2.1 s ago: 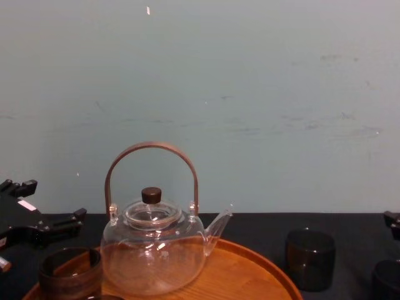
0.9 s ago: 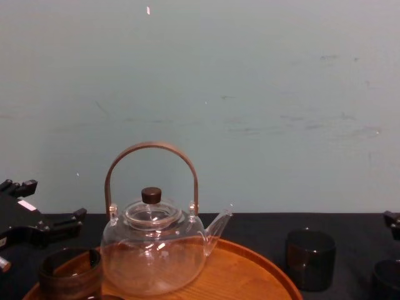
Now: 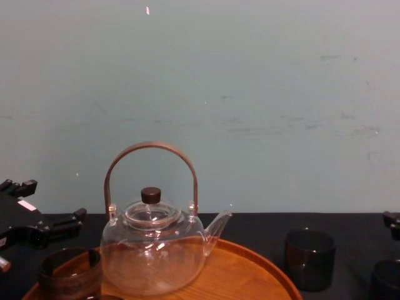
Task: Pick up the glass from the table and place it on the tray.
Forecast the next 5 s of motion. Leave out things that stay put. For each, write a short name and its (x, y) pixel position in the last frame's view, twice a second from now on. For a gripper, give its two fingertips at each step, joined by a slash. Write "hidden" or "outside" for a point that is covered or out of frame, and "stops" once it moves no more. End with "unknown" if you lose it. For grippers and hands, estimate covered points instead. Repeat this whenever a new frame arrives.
right gripper: (386, 217)/(399, 197) (389, 206)/(399, 187) (395, 225)/(399, 204) outside outside outside outside outside (374, 287)/(399, 263) (369, 289)/(399, 267) (369, 286)/(399, 265)

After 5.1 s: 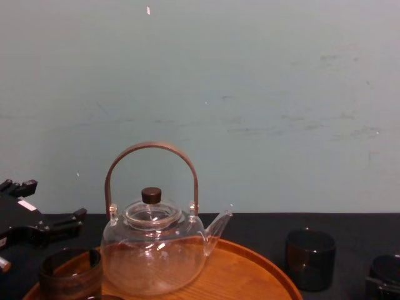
dark smoked glass cup: (392, 284) (354, 270) (304, 274) (244, 288) (213, 297) (194, 299) stops
right gripper: (369, 286)/(399, 264) (329, 271)/(367, 249) (276, 278)/(317, 253) (212, 299)/(254, 269) (181, 299)/(224, 286) (164, 299)/(205, 297) (162, 299)/(205, 299) (159, 299)/(207, 299) (160, 299)/(211, 295) (177, 283)/(227, 248) (215, 251)/(261, 213)

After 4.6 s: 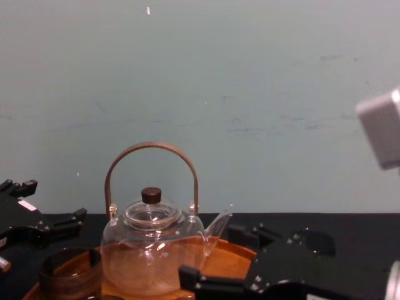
right gripper: (182, 277)/(231, 234) (223, 245)/(269, 208) (309, 229)/(355, 206) (366, 235)/(399, 214) (366, 248)/(399, 226) (353, 246)/(392, 226) (340, 244)/(383, 226) (324, 247)/(364, 230) (316, 247)/(356, 231) (308, 247)/(347, 231) (298, 248)/(337, 231)

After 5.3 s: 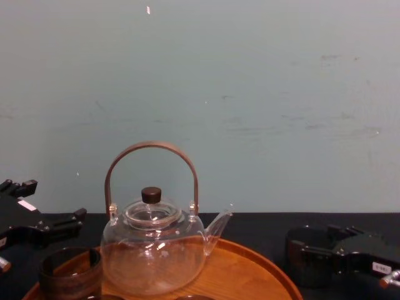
dark smoked glass cup: (309, 257) (309, 257) (309, 257) (309, 257) (309, 257) (309, 256) (307, 249) (292, 232) (265, 241) (250, 255) (246, 263)
right gripper: (292, 249)/(330, 232) (288, 251)/(325, 234) (288, 252)/(324, 236) (289, 253)/(325, 237) (289, 254)/(325, 238) (289, 253)/(324, 238) (288, 246)/(322, 231) (273, 230)/(308, 212) (247, 239)/(280, 219) (233, 253)/(265, 231) (229, 261)/(261, 239)

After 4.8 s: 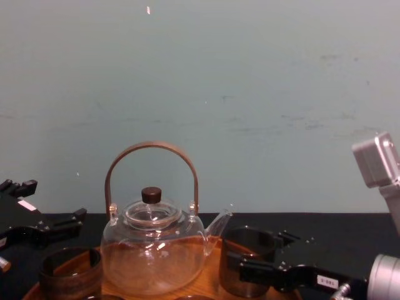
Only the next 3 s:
dark smoked glass cup: (247, 262) (246, 265) (243, 272) stops
right gripper: (229, 260)/(261, 239) (228, 262)/(260, 241) (228, 264)/(263, 239) (240, 227)/(276, 202) (276, 220)/(314, 197) (313, 213)/(353, 192) (342, 208)/(384, 187)

